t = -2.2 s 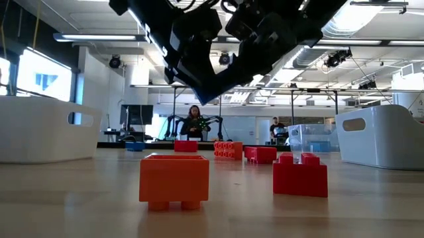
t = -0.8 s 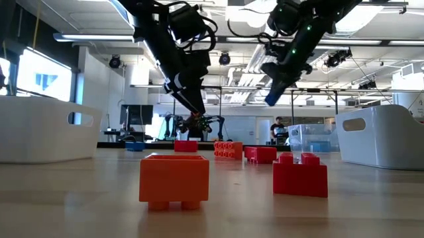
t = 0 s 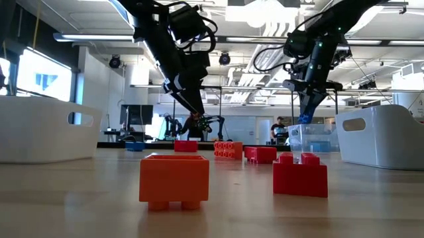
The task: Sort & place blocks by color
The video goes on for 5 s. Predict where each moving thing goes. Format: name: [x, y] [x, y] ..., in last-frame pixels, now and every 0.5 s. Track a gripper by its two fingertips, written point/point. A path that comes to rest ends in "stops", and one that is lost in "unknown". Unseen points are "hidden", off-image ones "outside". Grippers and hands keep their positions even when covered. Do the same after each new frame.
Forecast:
small blue block: [305, 118] [305, 139] [303, 147] stops
robot's left gripper: [195, 110]/[202, 112] [194, 111]/[200, 113] [186, 108]/[191, 112] [167, 94]/[170, 97] [143, 101]/[144, 104] [140, 106]/[142, 109] [145, 105]/[147, 108] stops
robot's right gripper: [303, 114]/[306, 113] [303, 126]/[309, 126] [299, 118]/[309, 119] [275, 100]/[284, 103] [245, 71]/[253, 79] [232, 38]/[239, 49] [241, 45]/[249, 56] [241, 80]/[252, 89] [249, 91]/[262, 100] [254, 108]/[267, 112] [254, 128]/[268, 130]

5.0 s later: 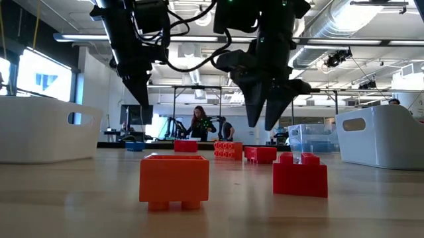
red block: [260, 155] [263, 153] [266, 151] [271, 152] [277, 135] [285, 105] [329, 80] [369, 87] [383, 110] [380, 120] hidden
robot's left gripper: [146, 105]/[148, 108] [144, 103]/[147, 107] [140, 104]/[144, 108] [140, 104]/[144, 108] [140, 104]/[144, 108] [141, 104]/[144, 108] [141, 104]/[144, 108] [142, 109]/[143, 110] [128, 111]/[121, 110] [131, 107]/[119, 106] [129, 106]/[114, 104]
robot's right gripper: [254, 128]/[268, 130] [251, 144]/[266, 145] [258, 151]/[273, 151] [266, 161]/[282, 160] [273, 159]/[279, 159] [285, 115]/[290, 115] [330, 89]/[334, 87] [372, 97]/[376, 94] [393, 119]/[396, 115] [382, 130]/[387, 125] [390, 129]/[394, 124]

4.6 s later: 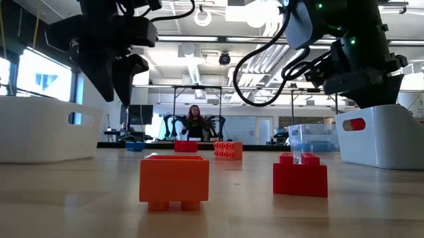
robot's left gripper: [131, 107]/[118, 106] [129, 106]/[114, 104] [134, 105]/[121, 105] [144, 104]/[139, 109] [143, 104]/[141, 109] [150, 86]/[146, 92] [150, 93]/[141, 98] [144, 116]/[133, 119] [136, 132]/[123, 134] [138, 137]/[125, 140] [141, 138]/[130, 142]
robot's right gripper: [382, 130]/[387, 125] [397, 128]/[401, 124] [386, 130]/[391, 125] [396, 121]/[400, 112] [356, 100]/[363, 95] [340, 93]/[347, 90] [335, 93]/[343, 90] [335, 93]/[342, 91] [329, 92]/[337, 91] stops

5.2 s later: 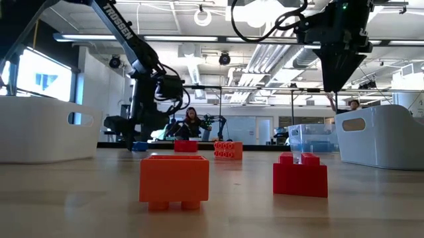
blue block: [139, 146] [140, 146] [159, 126] [176, 103] [192, 79] [212, 50] [221, 35] [227, 24] [228, 21] [234, 31] [252, 66]
robot's left gripper: [140, 142]/[128, 146] [136, 142]/[131, 144] [157, 128]/[154, 129] [176, 111]/[172, 110] [196, 94]/[188, 92] [223, 71]/[213, 70] [236, 56]/[228, 52] [246, 34]/[237, 30] [247, 33]/[238, 28] [250, 49]/[241, 47] [234, 79]/[230, 83]
robot's right gripper: [327, 92]/[335, 92] [329, 93]/[336, 92] [307, 86]/[314, 90] [270, 65]/[268, 70] [248, 40]/[240, 42] [235, 1]/[224, 8] outside [235, 0]/[222, 9] [232, 4]/[226, 8] [234, 18]/[229, 21] [245, 62]/[243, 63]

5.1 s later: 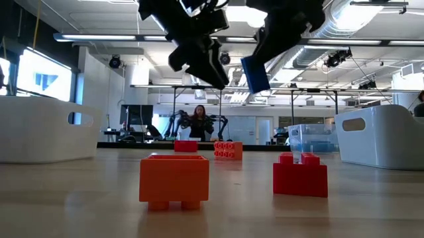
blue block: [256, 74] [273, 95] [293, 105] [304, 108] [317, 111] [321, 122] [320, 138] stops
robot's left gripper: [228, 82]/[224, 88] [208, 95]/[206, 101] [200, 99]/[200, 104] [192, 99]/[193, 105] [191, 100]/[192, 106] [185, 109]/[182, 111] [170, 92]/[168, 93] [152, 72]/[151, 72] [141, 74]/[142, 73] stops
robot's right gripper: [251, 69]/[249, 70] [268, 92]/[268, 92] [286, 104]/[286, 102] [297, 107]/[298, 106] [310, 109]/[313, 108] [317, 121]/[321, 119] [316, 128]/[324, 123] [301, 105]/[311, 103] [261, 85]/[271, 87] [237, 68]/[245, 75] [223, 75]/[231, 82]

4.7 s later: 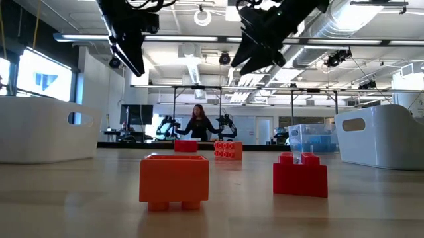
orange block: [229, 151] [229, 151] [229, 151] [228, 150] [227, 149] [227, 148] [221, 122] [211, 84] [200, 47] [194, 30] [190, 27]
robot's left gripper: [139, 75]/[143, 74] [140, 75]/[145, 74] [142, 74]/[147, 73] [142, 74]/[147, 73] [143, 74]/[147, 73] [143, 74]/[147, 73] [147, 73]/[148, 71] [167, 60]/[160, 59] [183, 41]/[174, 38] [194, 29]/[188, 24] [192, 28]/[189, 26]
robot's right gripper: [232, 66]/[240, 74] [221, 84]/[230, 91] [223, 111]/[233, 117] [226, 138]/[237, 140] [232, 155]/[241, 156] [231, 155]/[238, 156] [227, 134]/[233, 137] [218, 89]/[221, 96] [205, 47]/[206, 57] [195, 31]/[196, 41] [195, 28]/[195, 38]

